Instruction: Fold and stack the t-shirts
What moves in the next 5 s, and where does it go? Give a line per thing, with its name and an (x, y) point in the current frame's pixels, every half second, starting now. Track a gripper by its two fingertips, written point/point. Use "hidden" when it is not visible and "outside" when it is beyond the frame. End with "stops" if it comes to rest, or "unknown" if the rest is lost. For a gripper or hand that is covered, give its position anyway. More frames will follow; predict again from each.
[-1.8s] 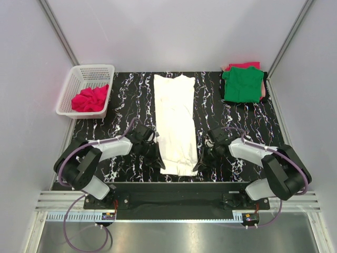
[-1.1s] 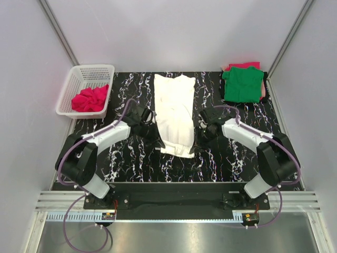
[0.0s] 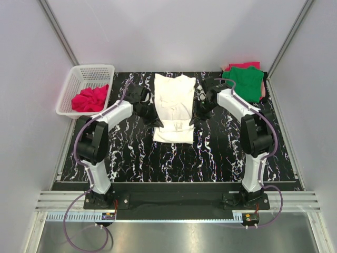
white t-shirt: (174, 109) (174, 109) (174, 107) (173, 105) (173, 105) (173, 105) (173, 105) (173, 105) (173, 106) (174, 110) (174, 117)
robot's left gripper: (162, 126)/(162, 126) (163, 125)/(163, 125) (162, 120)/(163, 120) (162, 114)/(162, 114) (159, 118)/(163, 116) (155, 115)/(161, 111) (156, 116)/(162, 112) (166, 127)/(166, 127) (164, 129)/(164, 129) (165, 135)/(165, 135) (161, 149)/(161, 149)
robot's right gripper: (191, 125)/(191, 125) (190, 122)/(190, 122) (188, 115)/(188, 115) (188, 111)/(188, 111) (187, 111)/(190, 112) (193, 103)/(197, 104) (197, 106)/(200, 107) (186, 124)/(186, 124) (188, 129)/(188, 129) (188, 133)/(188, 133) (189, 152)/(189, 152)

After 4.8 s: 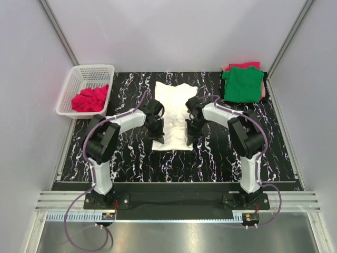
white t-shirt: (174, 116) (174, 118) (173, 120) (173, 121) (173, 121) (174, 124) (174, 130) (173, 134) stops
robot's left gripper: (164, 143)/(164, 143) (160, 160)/(160, 160) (160, 151)/(166, 151) (160, 149)/(165, 149) (162, 150)/(163, 150) (165, 154)/(165, 154) (166, 162)/(166, 162) (157, 162)/(165, 162) (150, 143)/(157, 142) (150, 145)/(157, 145) (151, 149)/(158, 148)
robot's right gripper: (188, 144)/(188, 144) (189, 158)/(189, 158) (182, 148)/(185, 148) (181, 152)/(184, 151) (183, 153)/(183, 153) (184, 156)/(184, 156) (190, 165)/(190, 165) (189, 157)/(191, 156) (188, 140)/(190, 140) (188, 145)/(190, 145) (188, 150)/(190, 150)

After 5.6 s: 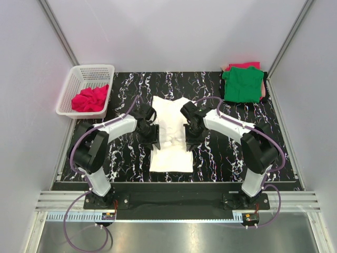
robot's left gripper: (154, 149)/(160, 148) (155, 147)/(161, 146) (157, 148)/(161, 147) (162, 140)/(162, 140) (160, 134)/(163, 133) (159, 134)/(161, 133) (159, 134)/(161, 133) (159, 134)/(162, 133) (163, 148)/(167, 148) (166, 151)/(169, 151) (167, 151)/(171, 151)
robot's right gripper: (187, 150)/(189, 150) (188, 153)/(190, 153) (187, 153)/(189, 153) (188, 155)/(190, 155) (189, 157)/(190, 157) (186, 149)/(188, 149) (188, 143)/(189, 143) (182, 127)/(183, 127) (187, 134)/(189, 134) (183, 141)/(184, 141) (182, 146)/(184, 146)

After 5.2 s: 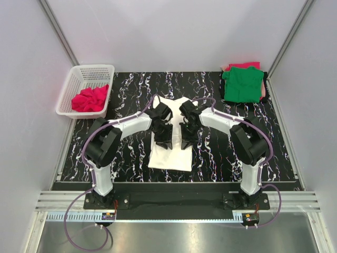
white t-shirt: (172, 134) (171, 131) (170, 128) stops
robot's left gripper: (168, 148)/(172, 148) (164, 140)/(168, 140) (161, 136)/(165, 135) (161, 129)/(165, 128) (160, 123)/(164, 123) (154, 127)/(158, 127) (152, 123)/(157, 122) (153, 128)/(157, 127) (154, 130)/(158, 130) stops
robot's right gripper: (182, 148)/(183, 148) (181, 147)/(182, 147) (178, 137)/(179, 137) (184, 130)/(185, 129) (186, 125)/(187, 124) (188, 125)/(189, 124) (187, 117)/(188, 117) (188, 123)/(189, 123) (185, 127)/(186, 127) (185, 130)/(186, 130) (187, 127)/(188, 127)

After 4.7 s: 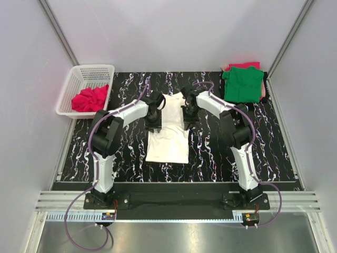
robot's left gripper: (153, 132)/(158, 131) (152, 131)/(158, 131) (148, 129)/(154, 128) (137, 139)/(145, 137) (137, 145)/(145, 141) (137, 147)/(145, 144) (139, 144)/(147, 140) (136, 144)/(145, 140) (136, 150)/(145, 145) (139, 154)/(147, 150) (142, 162)/(149, 157)
robot's right gripper: (185, 129)/(186, 129) (188, 127)/(189, 127) (190, 119)/(192, 119) (198, 131)/(202, 132) (198, 140)/(202, 141) (198, 149)/(202, 150) (196, 143)/(201, 144) (193, 143)/(198, 145) (194, 143)/(200, 146) (191, 150)/(197, 154) (190, 154)/(195, 160)

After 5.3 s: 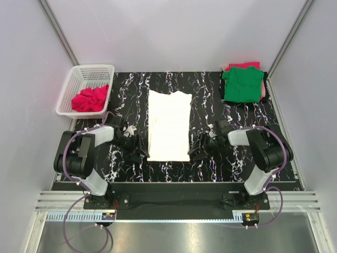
robot's left gripper: (142, 162)/(150, 157) (146, 163)/(153, 157) (150, 161)/(156, 155) (150, 161)/(156, 155) (150, 161)/(156, 155) (150, 161)/(156, 156) (150, 161)/(156, 155) (150, 161)/(156, 156) (151, 159)/(154, 156) (152, 156)/(152, 156) (154, 152)/(154, 152)
robot's right gripper: (189, 154)/(194, 159) (182, 151)/(186, 156) (179, 157)/(183, 161) (186, 163)/(192, 168) (181, 169)/(187, 175) (174, 162)/(179, 167) (178, 160)/(185, 164) (177, 159)/(183, 163) (181, 159)/(182, 160) (183, 159)/(183, 159) (185, 156)/(185, 156)

